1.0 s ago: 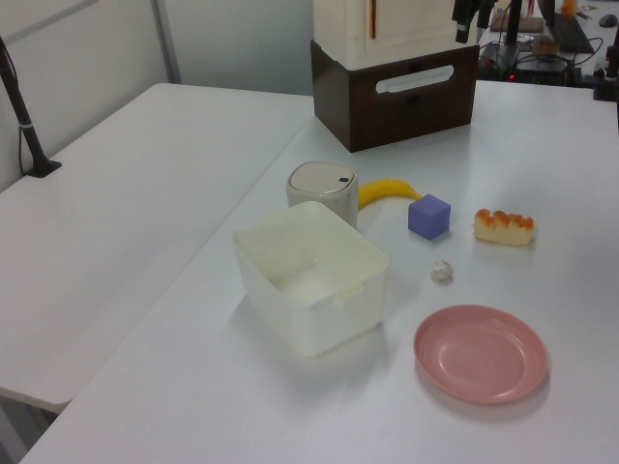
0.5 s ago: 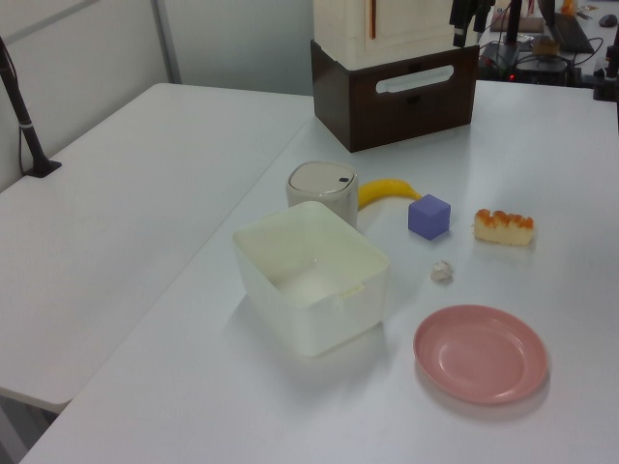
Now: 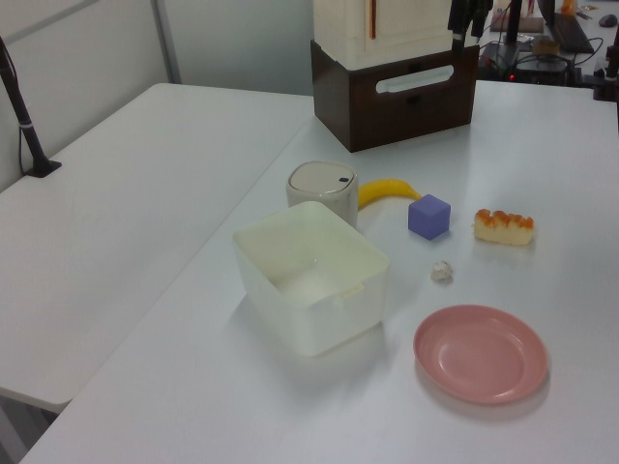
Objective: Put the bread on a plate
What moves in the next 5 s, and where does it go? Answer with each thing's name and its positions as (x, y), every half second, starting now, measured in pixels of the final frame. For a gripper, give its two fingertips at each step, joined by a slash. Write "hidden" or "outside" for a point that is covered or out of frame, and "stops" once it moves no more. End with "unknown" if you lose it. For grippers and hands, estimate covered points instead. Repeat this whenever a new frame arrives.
gripper: (475, 37)/(457, 52) (473, 49)/(457, 63) (471, 47)/(457, 61) (458, 50)/(447, 65) (454, 60)/(443, 76) (457, 64)/(446, 79) (458, 72)/(448, 88) (457, 90)/(449, 107) (475, 127)/(473, 151) (490, 170)/(491, 195) (500, 188)/(503, 215)

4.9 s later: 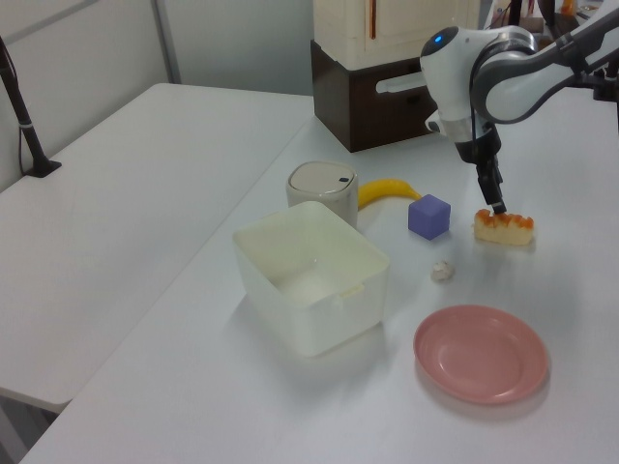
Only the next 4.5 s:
toasted bread loaf: (503, 227) (503, 227) (500, 226) (484, 215) (466, 213) (468, 238) (484, 278) (487, 358) (501, 373) (501, 373)
gripper: (498, 184)/(501, 211) (495, 209)/(496, 237) (492, 221)/(493, 234) (475, 208)/(476, 221) (450, 196)/(451, 211) (455, 226)/(457, 242) (472, 262)/(475, 282) (484, 299)/(491, 345) (451, 245)/(448, 284) (438, 138)/(424, 164)

